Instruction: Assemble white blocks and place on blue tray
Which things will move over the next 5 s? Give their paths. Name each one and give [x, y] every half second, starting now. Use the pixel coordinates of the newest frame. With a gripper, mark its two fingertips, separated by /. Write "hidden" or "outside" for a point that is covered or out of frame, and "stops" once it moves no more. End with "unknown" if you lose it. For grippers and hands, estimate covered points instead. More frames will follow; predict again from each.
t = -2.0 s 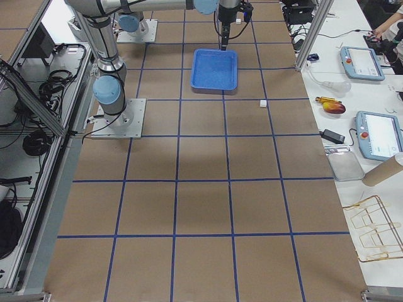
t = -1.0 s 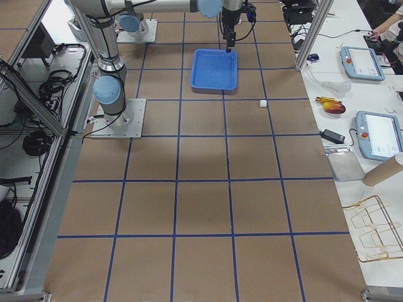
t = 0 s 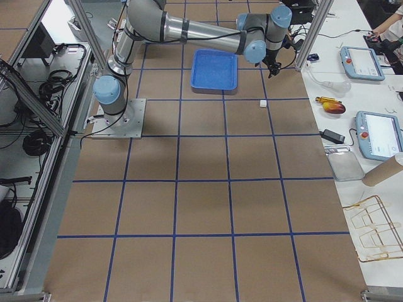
small white block: hidden [238, 21] [238, 21] [238, 21] [239, 22] [239, 23] [240, 24] [234, 33] [225, 45] [220, 54] [215, 62]
robot's left gripper: outside/[231, 2] [239, 8]/[238, 15] [241, 15]/[239, 22] [239, 18]/[238, 24] [239, 20]/[238, 24] [240, 19]/[239, 21] [241, 21]/[241, 24] [236, 32]/[236, 35] [225, 44]/[225, 47] [219, 54]/[219, 57] [216, 60]/[216, 63]
robot's right gripper: [257, 66]/[270, 77] [263, 81]/[278, 89] [263, 97]/[278, 104] [261, 104]/[276, 109] [256, 104]/[271, 108] [259, 101]/[274, 105] [258, 103]/[273, 107] [256, 103]/[270, 106] [257, 102]/[269, 104] [261, 101]/[267, 102] [255, 91]/[261, 92]

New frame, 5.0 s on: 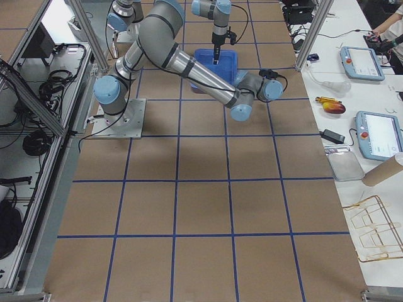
robot's left gripper: [216, 60]/[216, 63] [216, 64]/[216, 67] [215, 65]/[215, 69] [214, 66]/[214, 70] [215, 59]/[216, 68] [219, 49]/[220, 57] [224, 28]/[224, 36] [225, 11]/[226, 18] [222, 0]/[224, 7] outside/[221, 2] outside
robot's right gripper: [255, 91]/[261, 92] [230, 80]/[237, 81] [214, 76]/[220, 76] [210, 77]/[216, 77] [211, 77]/[216, 77] [213, 75]/[219, 75] [212, 72]/[217, 72] stops

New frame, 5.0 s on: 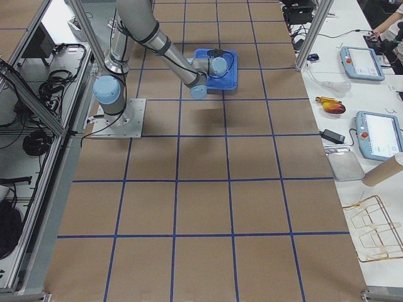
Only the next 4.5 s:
robot's right gripper: [211, 70]/[216, 70] [211, 70]/[216, 70] [211, 71]/[216, 71] [207, 70]/[220, 70] [214, 66]/[228, 68] [221, 59]/[236, 63] [220, 48]/[233, 56] [217, 38]/[225, 50] [217, 37]/[218, 49] [220, 35]/[220, 47]

